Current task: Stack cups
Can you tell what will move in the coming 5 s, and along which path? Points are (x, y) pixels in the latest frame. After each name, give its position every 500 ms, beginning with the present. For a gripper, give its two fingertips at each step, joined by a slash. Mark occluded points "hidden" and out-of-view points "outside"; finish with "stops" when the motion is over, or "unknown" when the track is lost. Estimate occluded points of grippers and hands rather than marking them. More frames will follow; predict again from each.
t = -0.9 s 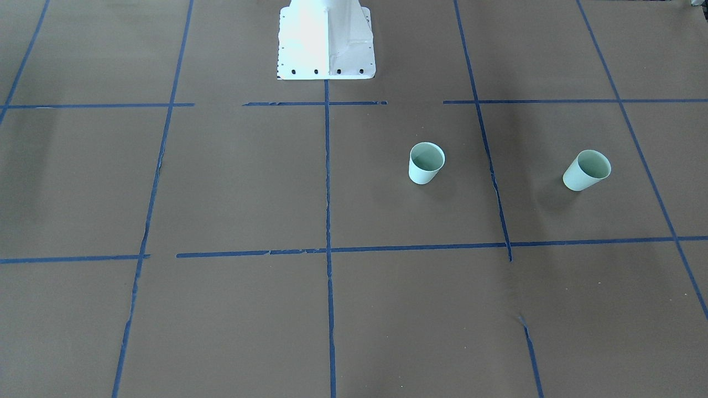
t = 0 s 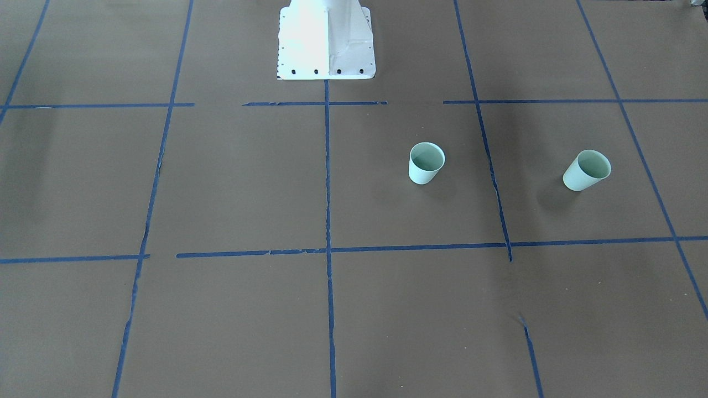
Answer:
mint green cup: (586, 170) (586, 170) (586, 170) (586, 170) (586, 170) (586, 170) (586, 164) (585, 148) (569, 134) (503, 131) (459, 135)
robot's left gripper: outside outside (691, 164)/(655, 165) (648, 165)/(614, 167) (634, 169)/(601, 170) (617, 169)/(585, 170) (599, 172)/(590, 172) (594, 158)/(593, 158) (592, 134)/(591, 134) (522, 131)/(520, 131) (461, 134)/(460, 135)

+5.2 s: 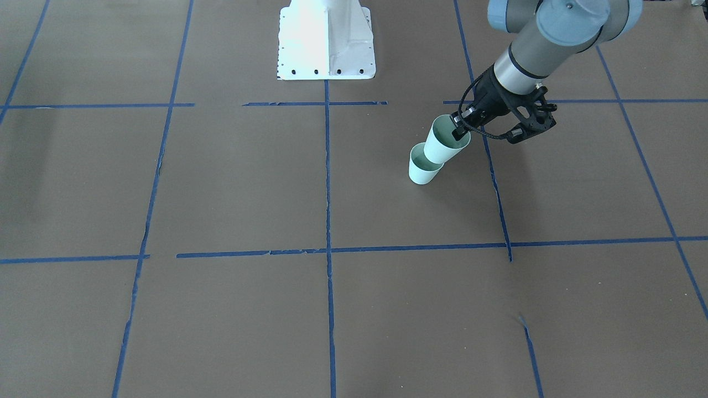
mint green cup: (446, 139) (443, 142) (439, 145) (435, 149) (430, 153) (429, 155) stops
robot's left gripper: (455, 139)/(453, 140) (449, 148)/(448, 148) (449, 148)/(448, 148) (444, 144)/(443, 145) (458, 135)/(432, 143) (521, 155)/(482, 155) (684, 186)/(637, 184) outside outside outside outside

